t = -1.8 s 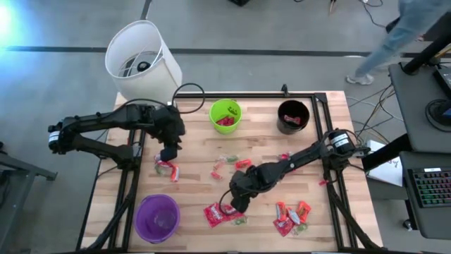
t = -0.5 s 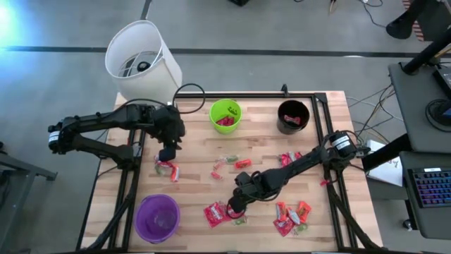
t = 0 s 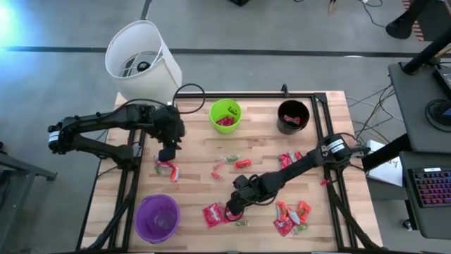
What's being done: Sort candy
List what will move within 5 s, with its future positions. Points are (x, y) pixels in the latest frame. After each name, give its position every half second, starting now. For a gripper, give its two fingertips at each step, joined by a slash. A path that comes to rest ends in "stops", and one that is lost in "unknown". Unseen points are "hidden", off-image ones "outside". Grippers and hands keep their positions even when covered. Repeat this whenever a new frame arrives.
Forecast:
teal candy in clear wrapper: (238, 217) (238, 215) hidden hidden hidden (203, 143) (202, 142) (202, 141) (202, 140) (190, 147) (172, 162)
robot's left gripper: (181, 142)/(181, 148) (181, 142)/(181, 148) (179, 142)/(179, 148) (177, 154)/(175, 160) (192, 147)/(190, 154) (200, 140)/(197, 148) (202, 139)/(200, 146) (206, 138)/(205, 144) (205, 141)/(205, 141) (202, 143)/(202, 143) (172, 164)/(172, 164)
robot's right gripper: (236, 204)/(242, 199) (242, 201)/(244, 199) (234, 196)/(234, 196) (212, 173)/(212, 172) (203, 140)/(203, 140) (202, 135)/(202, 134) (201, 135)/(201, 135) (201, 134)/(201, 134) (201, 134)/(201, 133) (199, 135)/(204, 130) (207, 132)/(212, 126)

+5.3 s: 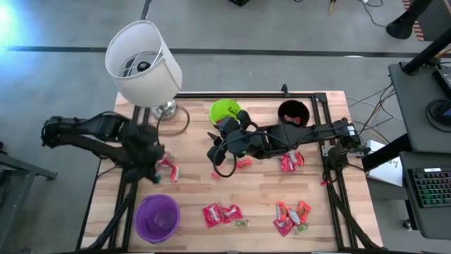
teal candy in clear wrapper: (157, 178) (155, 202) (160, 215) (166, 216) stops
robot's left gripper: (156, 183)/(156, 183) (153, 209)/(153, 209) (156, 209)/(154, 213) (172, 185)/(170, 192) (173, 155)/(174, 161) (166, 128)/(169, 135) (156, 112)/(161, 118) (150, 107)/(155, 112) stops
robot's right gripper: (210, 132)/(215, 126) (213, 129)/(218, 123) (223, 124)/(228, 118) (250, 136)/(255, 130) (267, 144)/(273, 140) (278, 149)/(284, 146) (278, 157)/(285, 155) (279, 162)/(286, 160) (283, 166)/(289, 164) (289, 166)/(292, 164) (288, 164)/(288, 164)

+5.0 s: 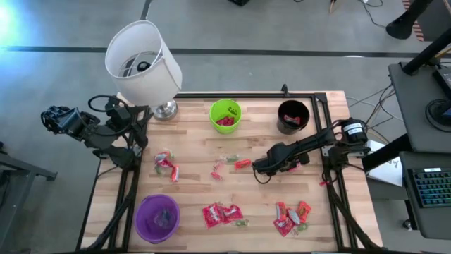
pink candy packet: (290, 163) hidden hidden hidden hidden (279, 98) (263, 98) (239, 101) (228, 103) (227, 116) (227, 121)
robot's left gripper: (150, 107)/(154, 113) (150, 107)/(154, 113) (141, 96)/(147, 101) (136, 93)/(142, 97) (123, 86)/(130, 89) (113, 82)/(117, 84) (117, 86)/(120, 87) (123, 90)/(126, 92) (126, 92)/(129, 95) (125, 92)/(130, 95) (138, 102)/(142, 107)
robot's right gripper: (288, 164)/(288, 164) (286, 158)/(286, 158) (280, 154)/(280, 154) (275, 135)/(275, 135) (278, 113)/(278, 113) (282, 103)/(282, 103) (263, 104)/(263, 104) (241, 105)/(241, 105) (228, 103)/(228, 103) (226, 110)/(227, 107) (224, 105)/(225, 103)

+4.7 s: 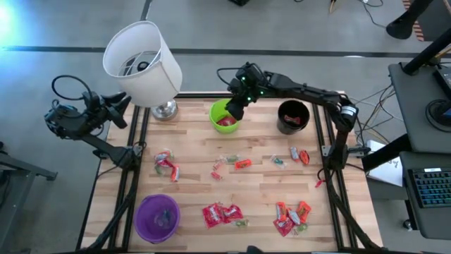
robot's left gripper: (128, 93)/(132, 97) (143, 107)/(147, 112) (153, 126)/(155, 132) (153, 139)/(154, 146) (153, 150)/(155, 159) (161, 157)/(161, 165) (162, 158)/(163, 166) (170, 159)/(171, 167) (169, 160)/(171, 168) (166, 159)/(167, 166) (166, 155)/(167, 162)
robot's right gripper: (225, 108)/(226, 105) (226, 107)/(227, 104) (227, 122)/(228, 119) (226, 132)/(227, 128) (226, 131)/(227, 127) (227, 139)/(228, 135) (227, 140)/(228, 135) (229, 140)/(229, 136) (243, 146)/(243, 140) (249, 147)/(248, 140) (250, 147)/(248, 141)

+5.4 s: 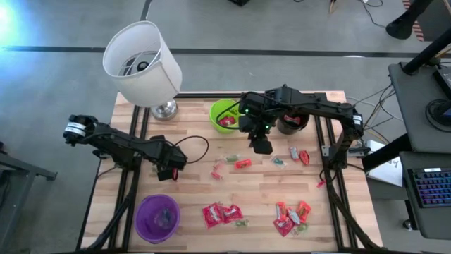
pink candy packet: hidden (168, 165) (171, 164) (173, 164) hidden (209, 139) (218, 118) (223, 108) (229, 103) (228, 116) (228, 120)
robot's left gripper: (163, 154)/(165, 161) (163, 153)/(164, 158) (164, 158)/(164, 158) (174, 156)/(174, 156) (193, 152)/(193, 152) (208, 135)/(208, 135) (216, 111)/(216, 111) (221, 99)/(221, 99) (227, 96)/(227, 96) (226, 99)/(227, 101) (223, 101)/(225, 104)
robot's right gripper: (250, 147)/(249, 140) (253, 146)/(251, 139) (255, 145)/(253, 139) (258, 146)/(256, 139) (264, 144)/(263, 137) (273, 132)/(274, 124) (282, 102)/(285, 95) (289, 87)/(294, 82) (290, 85)/(295, 80) (291, 85)/(296, 80) (291, 104)/(295, 99)

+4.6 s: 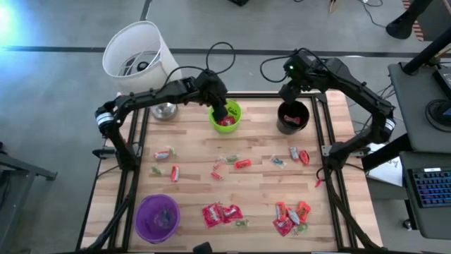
robot's left gripper: (225, 100)/(226, 103) (222, 103)/(224, 107) (215, 120)/(216, 124) (202, 131)/(202, 135) (192, 128)/(192, 132) (185, 130)/(185, 135) (182, 129)/(182, 134) (183, 127)/(182, 132) (182, 127)/(182, 132) (182, 130)/(182, 135) (182, 132)/(182, 137)
robot's right gripper: (292, 85)/(297, 80) (293, 111)/(296, 106) (300, 138)/(304, 133) (298, 148)/(302, 144) (284, 151)/(287, 148) (283, 160)/(290, 157) (282, 178)/(289, 176) (274, 198)/(282, 195) (277, 207)/(285, 203) (279, 211)/(287, 207) (278, 211)/(286, 208)

